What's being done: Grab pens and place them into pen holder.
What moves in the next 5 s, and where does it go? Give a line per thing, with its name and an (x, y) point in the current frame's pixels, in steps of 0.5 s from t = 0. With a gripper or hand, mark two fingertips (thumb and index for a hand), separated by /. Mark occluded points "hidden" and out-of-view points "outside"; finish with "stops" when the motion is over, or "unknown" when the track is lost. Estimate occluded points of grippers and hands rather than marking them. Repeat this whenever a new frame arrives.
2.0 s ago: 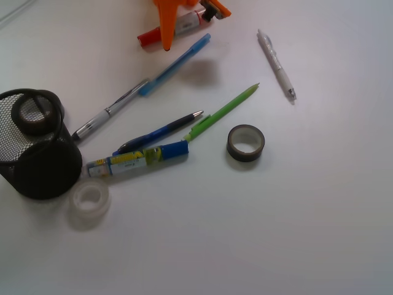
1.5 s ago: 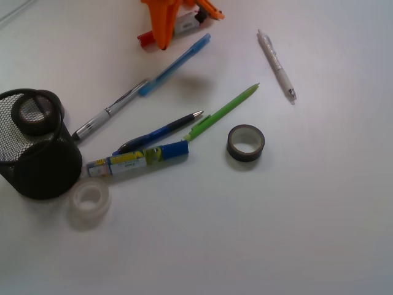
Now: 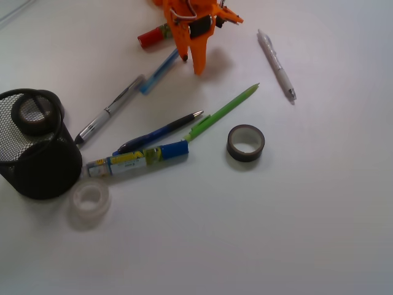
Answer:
light blue pen: (171, 60) (171, 60) (173, 61) (175, 62) (171, 14) (96, 8) (18, 49) (40, 104) (60, 118) (64, 119) (64, 119)
silver pen: (109, 110) (109, 110) (109, 110) (96, 99) stops
black mesh pen holder: (34, 144) (34, 144) (34, 144) (25, 100) (42, 113) (53, 130) stops
black tape roll: (37, 113) (37, 113) (37, 113) (35, 82) stops
clear tape roll: (90, 198) (90, 198) (90, 198) (90, 198) (90, 198) (91, 207) stops
orange gripper: (199, 74)/(185, 60) (195, 61)/(182, 47) (173, 78)/(164, 63) (167, 71)/(169, 66) (154, 16)/(155, 13) (78, 17)/(94, 26) (16, 79)/(29, 84) (19, 75)/(50, 87) (37, 37)/(83, 59) (70, 53)/(111, 55) (81, 87)/(116, 79)
human hand: outside outside (1, 128)/(1, 90) (6, 79)/(14, 58) (4, 131)/(26, 90) outside outside outside outside outside outside

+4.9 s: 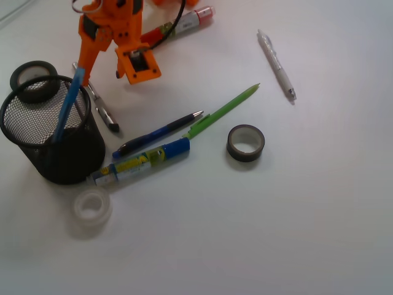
silver pen: (96, 97) (98, 96) (111, 88) hidden (22, 22) (19, 27) (53, 118) (60, 135) (63, 144) stops
green pen: (221, 112) (221, 112) (221, 112) (221, 112) (221, 112) (221, 112) (210, 98) (202, 100) (197, 101) (197, 101) (199, 95)
dark blue and black pen: (158, 134) (158, 134) (158, 134) (158, 134) (158, 134) (161, 93) (165, 63) stops
orange gripper: (85, 85)/(119, 78) (75, 90)/(108, 83) (101, 88)/(111, 85) outside (15, 33)/(34, 40) (14, 40)/(32, 46) (23, 45)/(53, 51) (113, 56)/(134, 53) (168, 74)/(179, 60) (176, 95)/(185, 77) (182, 97)/(187, 88)
human hand: outside outside outside outside (155, 124)/(169, 133) (186, 108)/(207, 115) (212, 92)/(227, 103) outside outside outside outside

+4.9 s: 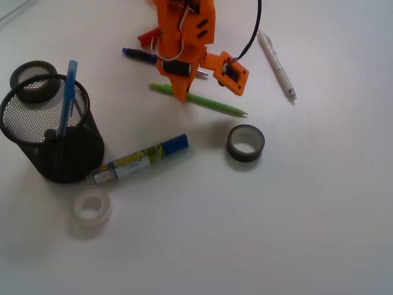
green pen: (198, 100) (205, 77) (91, 31) (29, 39) (45, 128) (70, 114) stops
dark blue and black pen: (165, 63) (165, 63) (165, 63) (165, 63) (165, 63) (165, 63) (165, 63) (165, 63) (166, 58) (119, 11) (46, 33)
orange gripper: (182, 101)/(187, 92) (180, 77)/(190, 72) (76, 36)/(91, 37) (12, 31)/(33, 37) (7, 79)/(35, 88) (68, 0)/(109, 21) (172, 51)/(182, 37) (174, 73)/(183, 58) (174, 69)/(179, 60) (114, 11)/(127, 10) (32, 21)/(49, 25)

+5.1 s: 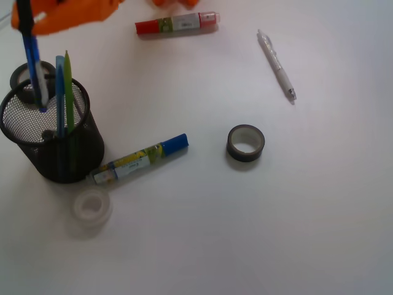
dark blue and black pen: (29, 41) (63, 116) (68, 120) (71, 123) stops
white pen: (276, 65) (276, 65) (276, 65) (276, 65) (273, 65) (261, 70) (257, 71) (258, 70) (243, 68) (212, 168) (199, 237)
orange gripper: (14, 26)/(33, 31) (36, 69)/(68, 79) (160, 69)/(192, 67) (254, 56)/(280, 44) (275, 53)/(296, 41) (277, 68)/(296, 56) (264, 85)/(284, 73) (285, 100)/(293, 95) (273, 93)/(279, 90) outside outside

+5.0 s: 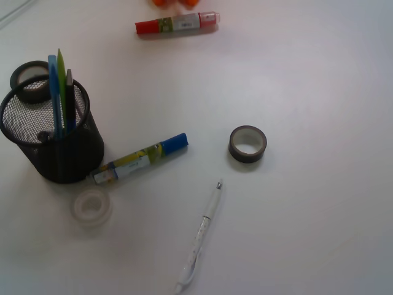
silver pen: (60, 146) (60, 146) (60, 146) (60, 146) (60, 146) (60, 146) (60, 146) (60, 146) (60, 146) (60, 146) (48, 141)
white pen: (199, 237) (205, 210) (214, 163) (223, 116) (227, 98) (228, 97) (224, 92) (203, 67) (113, 27) (53, 60) (47, 117)
dark brown tape roll: (247, 144) (247, 144) (247, 144) (247, 144) (247, 144) (247, 144) (254, 146) (287, 152) (296, 154) stops
orange gripper: outside (224, 64)/(253, 56) (214, 67)/(240, 60) (203, 70)/(226, 64) (203, 74)/(226, 70) (212, 84)/(232, 83) (217, 93)/(229, 91) (192, 68)/(208, 65) (102, 35)/(120, 37) (44, 69)/(63, 76) (19, 99)/(51, 113)

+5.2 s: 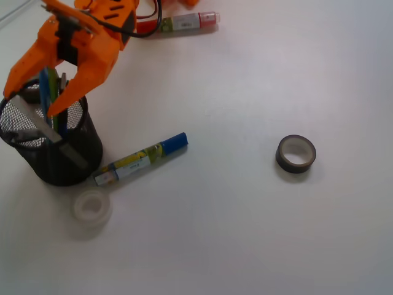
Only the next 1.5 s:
orange gripper: (7, 97)/(49, 115) outside (163, 23)/(165, 21) (165, 40)/(167, 39)

